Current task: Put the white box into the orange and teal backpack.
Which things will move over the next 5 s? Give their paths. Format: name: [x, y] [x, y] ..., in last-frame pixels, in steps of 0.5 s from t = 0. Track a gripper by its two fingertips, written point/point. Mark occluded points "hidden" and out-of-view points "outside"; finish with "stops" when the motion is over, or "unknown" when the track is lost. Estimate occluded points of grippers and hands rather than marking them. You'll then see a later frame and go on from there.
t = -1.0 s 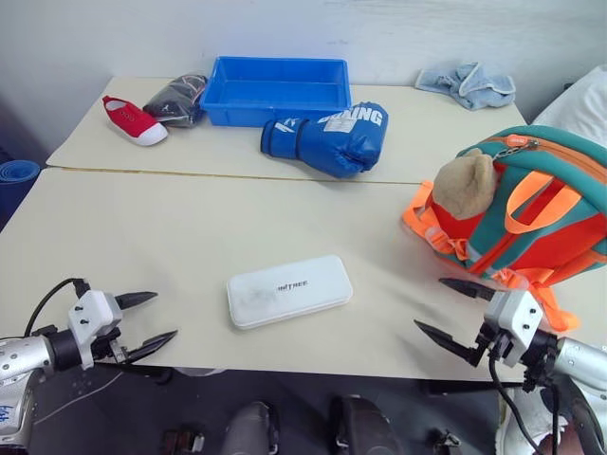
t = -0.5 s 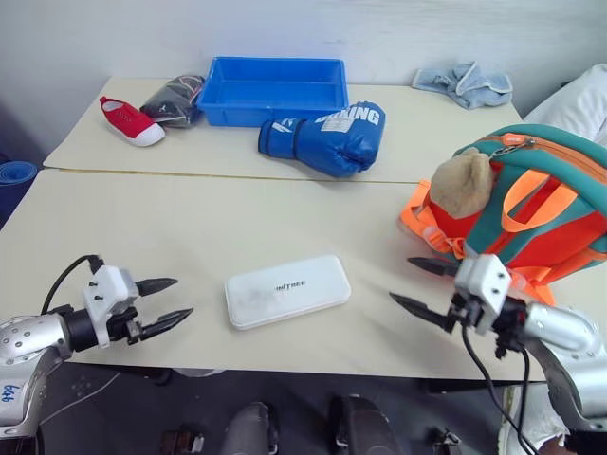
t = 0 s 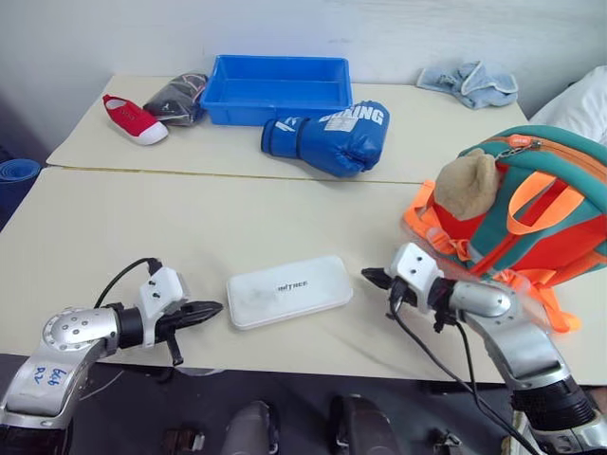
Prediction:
white plastic box: [289, 292] [298, 291] [312, 298] [312, 298] [318, 298] [307, 292] [308, 279] [308, 265] [291, 266] [242, 240] [211, 233]
orange and teal backpack: [529, 209] [529, 209] [529, 209] [529, 209] [539, 214] [539, 214] [535, 212] [532, 211] [526, 204] [484, 207] [415, 243]
beige plush bear zipper charm: [466, 185] [469, 186] [469, 186] [469, 186] [482, 190] [482, 190] [477, 188] [473, 187] [467, 180] [396, 175] [346, 249]
left gripper: [222, 305]/[223, 308] [235, 292]/[235, 295] [234, 286]/[240, 297] [230, 284]/[234, 284] [265, 286]/[271, 282] [287, 291]/[295, 293] [285, 281]/[291, 286] [283, 270]/[288, 280] [267, 270]/[272, 282] [228, 245]/[233, 255] [198, 237]/[204, 248]
right gripper: [361, 273]/[362, 270] [360, 294]/[360, 291] [391, 310]/[392, 307] [401, 307]/[402, 304] [378, 301]/[379, 299] [367, 297]/[368, 294] [427, 301]/[452, 293] [486, 304]/[537, 292] [455, 224]/[507, 212] [371, 219]/[379, 214] [376, 303]/[378, 297]

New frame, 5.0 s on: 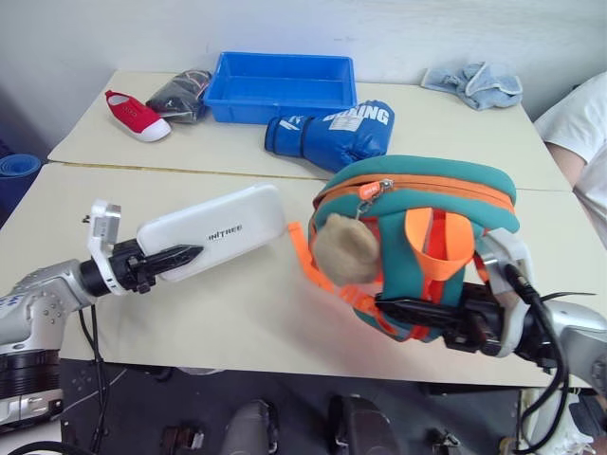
orange and teal backpack: [415, 243] [424, 240] [433, 237] [438, 235] [431, 232] [424, 230] [424, 230] [421, 231] [419, 233] [422, 233] [423, 229]
beige plush bear zipper charm: [346, 249] [357, 250] [369, 252] [376, 250] [368, 249] [360, 247] [383, 251] [351, 224] [292, 213] [298, 246] [295, 250]
left gripper: [198, 237]/[204, 248] [275, 235]/[276, 247] [352, 233]/[348, 245] [398, 239]/[391, 255] [361, 228]/[353, 264] [323, 217]/[316, 273] [373, 230]/[365, 280] [339, 226]/[338, 235] [285, 215]/[285, 222] [272, 248]/[274, 262] [238, 248]/[244, 275]
right gripper: [376, 303]/[378, 297] [383, 296]/[385, 289] [389, 288]/[392, 282] [393, 281]/[396, 276] [388, 276]/[391, 270] [383, 270]/[387, 264] [383, 270]/[387, 264] [379, 269]/[383, 264] [385, 268]/[388, 263] [394, 279]/[411, 267] [402, 298]/[441, 276]

